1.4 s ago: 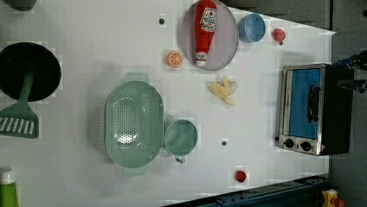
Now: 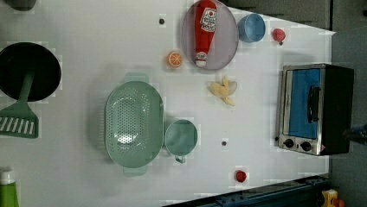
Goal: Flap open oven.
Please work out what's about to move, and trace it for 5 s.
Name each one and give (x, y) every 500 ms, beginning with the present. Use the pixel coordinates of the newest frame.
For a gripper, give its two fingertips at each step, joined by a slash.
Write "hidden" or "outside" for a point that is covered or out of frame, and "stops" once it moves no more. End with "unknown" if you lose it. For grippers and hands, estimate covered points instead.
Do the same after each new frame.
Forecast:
blue oven door with black handle: (304, 103) (304, 103) (304, 103) (304, 103) (303, 103) (302, 103) (296, 103) (282, 102) (275, 101) stops
robot gripper: (343, 135)/(343, 132) (334, 116)/(334, 114) (324, 111)/(324, 109) (317, 111)/(317, 108) (311, 109)/(311, 107) (306, 108)/(306, 105) (291, 106)/(291, 104) (266, 105)/(266, 103) (254, 106)/(254, 103) (262, 99)/(262, 97) (315, 89)/(315, 86)

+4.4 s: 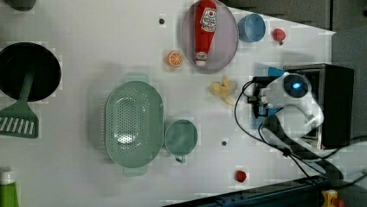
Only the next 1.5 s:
robot gripper: (252, 101)/(252, 99) (305, 91)/(305, 88) (337, 85)/(337, 82) outside

